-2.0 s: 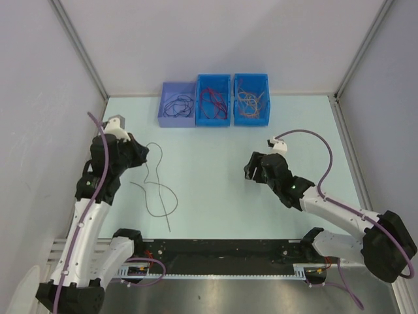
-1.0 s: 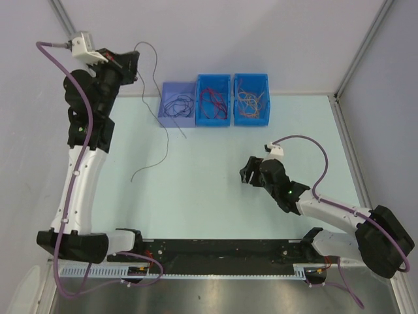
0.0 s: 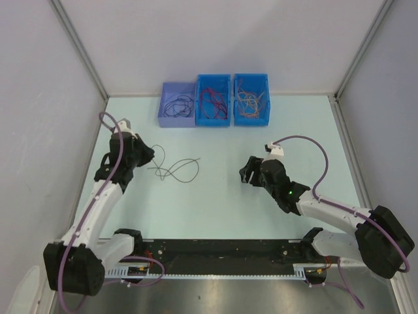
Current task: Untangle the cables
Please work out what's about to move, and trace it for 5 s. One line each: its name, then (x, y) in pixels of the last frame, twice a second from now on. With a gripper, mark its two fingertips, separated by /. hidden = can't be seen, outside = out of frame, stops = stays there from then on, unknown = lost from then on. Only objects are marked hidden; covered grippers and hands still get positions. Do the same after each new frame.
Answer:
thin dark cable: (173, 167) (177, 169) (179, 174) (182, 179) (184, 180) (184, 180) (183, 181) (180, 171) (170, 153) (171, 107) (173, 70)
robot's left gripper: (153, 151)/(153, 151) (163, 166)/(169, 163) (149, 164)/(168, 157) (150, 171)/(167, 164) (159, 180)/(173, 177) (162, 176)/(175, 172) (168, 173)/(168, 173) (166, 168)/(166, 168) (161, 132)/(161, 132) (156, 73)/(156, 73) (151, 20)/(151, 20)

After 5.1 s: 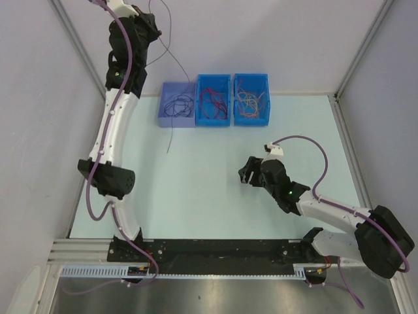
thin dark cable: (172, 65) (176, 88) (178, 103) (179, 115) (180, 117) (180, 117) (180, 117) (180, 116) (185, 104) (184, 96) (181, 91)
robot's left gripper: (152, 16)/(152, 16) (164, 47)/(164, 47) (163, 86)/(163, 86) (159, 85)/(176, 77) (171, 125)/(188, 122) (201, 113)/(217, 113) (203, 114)/(215, 114) (209, 116)/(209, 116) (206, 92)/(206, 92) (183, 62)/(183, 62) (180, 36)/(180, 36)

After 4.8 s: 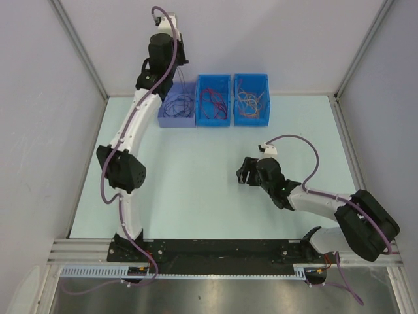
thin dark cable: (181, 93) (180, 89) (180, 95) (180, 102) (179, 105) stops
robot's left gripper: (182, 47)/(182, 47) (177, 28)/(177, 28) (180, 63)/(180, 63) (182, 82)/(182, 82) (181, 106)/(182, 106) (180, 109)/(192, 106) (176, 101)/(190, 97) (166, 136)/(183, 130) (134, 160)/(153, 151) (123, 171)/(142, 163) (126, 159)/(147, 154)

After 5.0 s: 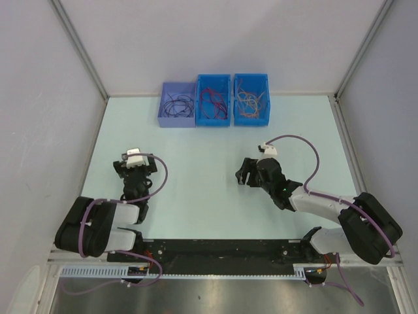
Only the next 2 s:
robot's right gripper: (237, 174)/(251, 174) (255, 158)/(273, 163) (289, 150)/(310, 156) (295, 156)/(316, 161) (292, 152)/(313, 156)

